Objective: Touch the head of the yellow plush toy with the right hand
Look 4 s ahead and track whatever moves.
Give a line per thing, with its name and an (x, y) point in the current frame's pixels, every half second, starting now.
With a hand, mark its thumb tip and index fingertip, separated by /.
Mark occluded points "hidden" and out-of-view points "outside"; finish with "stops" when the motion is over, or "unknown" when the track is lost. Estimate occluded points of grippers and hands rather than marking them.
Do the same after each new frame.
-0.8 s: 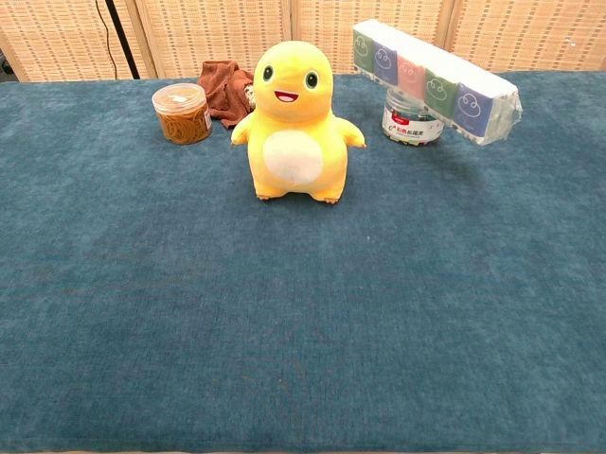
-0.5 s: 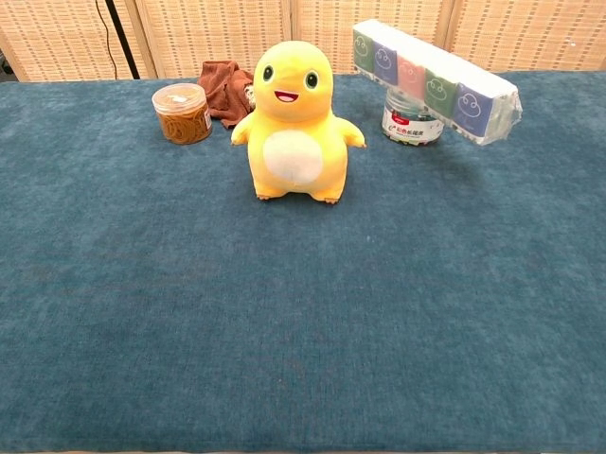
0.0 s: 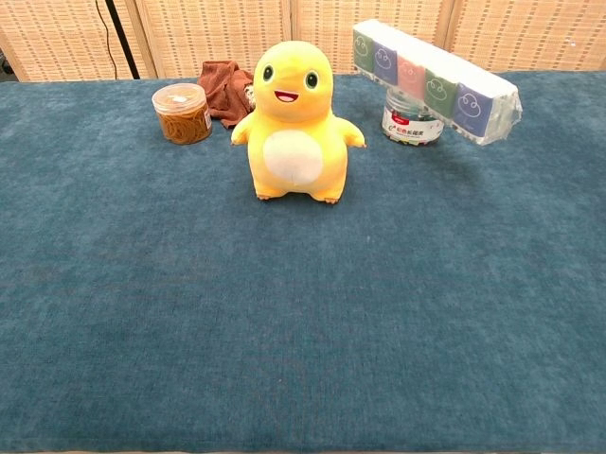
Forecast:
five-fingered robot hand: outside outside (387, 11)/(419, 0) (273, 34)/(303, 7) (223, 71)/(254, 20) (222, 85)/(256, 34) (231, 113)/(263, 60) (227, 82)/(263, 28) outside

